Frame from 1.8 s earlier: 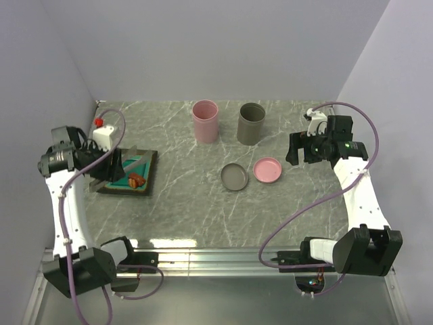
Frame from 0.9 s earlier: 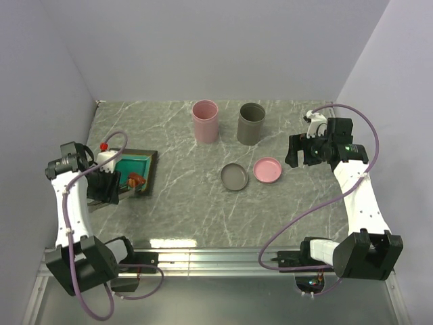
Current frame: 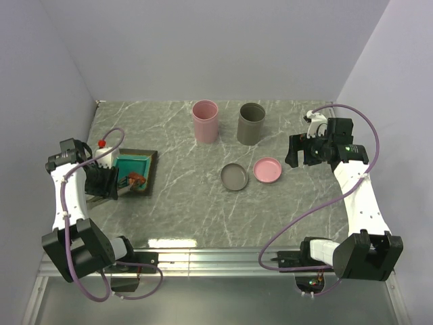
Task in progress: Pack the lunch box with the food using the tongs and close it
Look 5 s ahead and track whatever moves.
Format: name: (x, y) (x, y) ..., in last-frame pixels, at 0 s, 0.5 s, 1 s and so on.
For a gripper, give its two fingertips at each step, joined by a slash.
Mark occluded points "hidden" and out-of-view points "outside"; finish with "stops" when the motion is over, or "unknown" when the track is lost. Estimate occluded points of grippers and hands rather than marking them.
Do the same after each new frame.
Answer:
metal tongs: (110, 194) (111, 192) (137, 161) (164, 129) (201, 110) (228, 111) (228, 111) (207, 110) (149, 125) (119, 172) (114, 196)
small orange food piece: (133, 182) (133, 181) (162, 149) (192, 117) (230, 100) (253, 105) (253, 110) hidden hidden hidden hidden
robot's left gripper: (106, 196)/(117, 198) (109, 195)/(117, 196) (105, 183)/(112, 184) (137, 137)/(144, 140) (202, 110)/(207, 114) (223, 113)/(228, 117) (223, 113)/(231, 120) (199, 107)/(208, 114) (139, 128)/(149, 134) (112, 177)/(120, 180) (110, 201)/(117, 203)

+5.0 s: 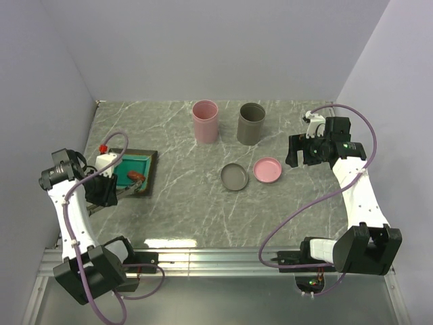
metal tongs: (114, 196) (112, 196) (114, 192) (118, 184) (112, 176) (107, 168) (105, 169) (107, 170) (108, 166) (123, 143) (170, 111)
reddish-brown meat piece: (136, 177) (136, 176) (136, 172) (136, 165) (133, 163) (130, 162) (130, 161) (128, 160) (127, 156) (144, 130) (196, 95)
robot's left gripper: (111, 200)/(117, 202) (109, 199)/(115, 201) (112, 196)/(117, 197) (118, 184)/(124, 185) (113, 167)/(122, 168) (97, 166)/(109, 167) (97, 174)/(110, 176) (103, 174)/(114, 176) (104, 172)/(111, 174) (111, 149)/(117, 151) (170, 105)/(176, 109)

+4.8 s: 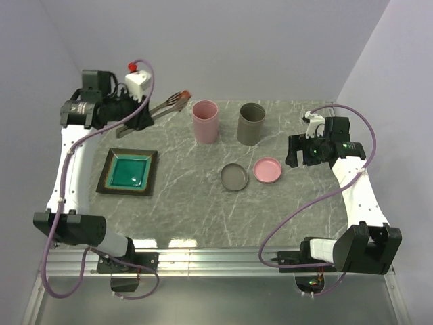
metal tongs: (154, 114) (203, 104) (227, 105) (230, 116) (226, 111) (184, 110) (122, 137) (119, 167) (120, 172) stops
reddish-brown meat piece: (181, 97) (229, 88) (250, 92) (252, 106) (253, 115) hidden hidden hidden hidden hidden hidden
robot's left gripper: (148, 118)/(154, 122) (204, 101)/(209, 105) (221, 109)/(225, 113) (224, 121)/(228, 124) (224, 113)/(231, 118) (176, 100)/(184, 105) (109, 150)/(119, 151) (112, 171)/(122, 173) (113, 175)/(121, 180) (112, 174)/(119, 180) (109, 177)/(119, 185)

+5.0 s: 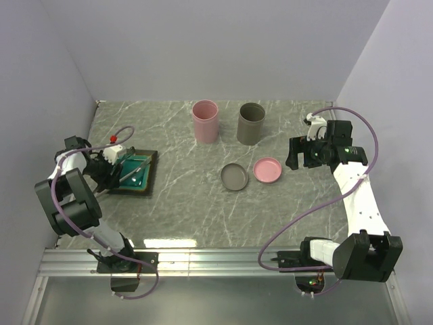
pink round lid: (267, 170) (267, 170) (267, 170) (267, 170) (267, 170) (268, 170) (269, 168) (263, 146) (250, 109) (248, 94) (243, 94)
robot's left gripper: (109, 177)/(119, 186) (108, 179)/(121, 189) (105, 172)/(119, 183) (103, 135)/(121, 147) (134, 133)/(151, 147) (135, 135)/(153, 148) (138, 136)/(156, 148) (142, 130)/(160, 136) (156, 122)/(164, 118) (172, 109)/(173, 103) (219, 99)/(220, 93)
robot's right gripper: (287, 163)/(308, 159) (287, 163)/(308, 159) (287, 167)/(308, 162) (276, 177)/(296, 164) (273, 196)/(278, 175) (270, 195)/(271, 181) (270, 183)/(270, 183) (265, 161)/(265, 161) (247, 117)/(247, 117) (245, 96)/(245, 96) (240, 94)/(240, 94)

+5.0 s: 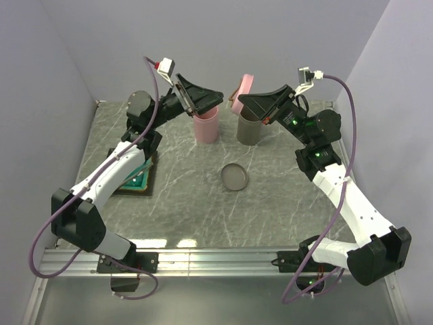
pink round lid: (242, 94) (243, 94) (245, 95) (244, 95) (220, 92) (211, 88) (207, 101) (206, 107) (206, 109) stops
robot's left gripper: (222, 99)/(222, 94) (232, 100)/(233, 97) (237, 99)/(237, 98) (234, 98)/(234, 97) (210, 89)/(212, 89) (203, 92)/(206, 93) (202, 101)/(204, 103) (204, 108)/(206, 109) (202, 108)/(205, 110) (202, 110)/(205, 112) (201, 113)/(203, 114)
robot's right gripper: (240, 94)/(240, 94) (240, 94)/(240, 94) (239, 95)/(239, 95) (239, 96)/(241, 95) (244, 105)/(258, 105) (283, 107)/(298, 106) (282, 120)/(296, 117) (280, 123)/(293, 121) (280, 123)/(292, 121) (279, 125)/(291, 123) (279, 126)/(290, 125)

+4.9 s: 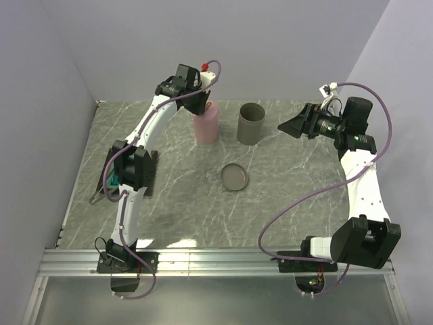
grey round lid: (234, 177) (234, 177) (234, 177) (234, 177) (234, 177) (234, 177) (234, 177) (231, 176) (230, 162) (229, 116) (227, 91)
robot's left gripper: (202, 111)/(204, 113) (199, 116)/(202, 117) (200, 112)/(206, 116) (193, 102)/(208, 111) (196, 92)/(208, 112) (232, 169)/(227, 183) (228, 179)/(223, 187) (223, 184)/(221, 186) (232, 181)/(232, 181) (232, 130)/(232, 130) (228, 94)/(228, 94)
robot's right gripper: (279, 126)/(290, 125) (278, 126)/(289, 126) (278, 128)/(289, 127) (278, 130)/(290, 128) (274, 147)/(289, 140) (275, 153)/(292, 152) (285, 159)/(304, 158) (286, 156)/(305, 154) (289, 143)/(306, 144) (292, 122)/(306, 124) (276, 108)/(281, 106)

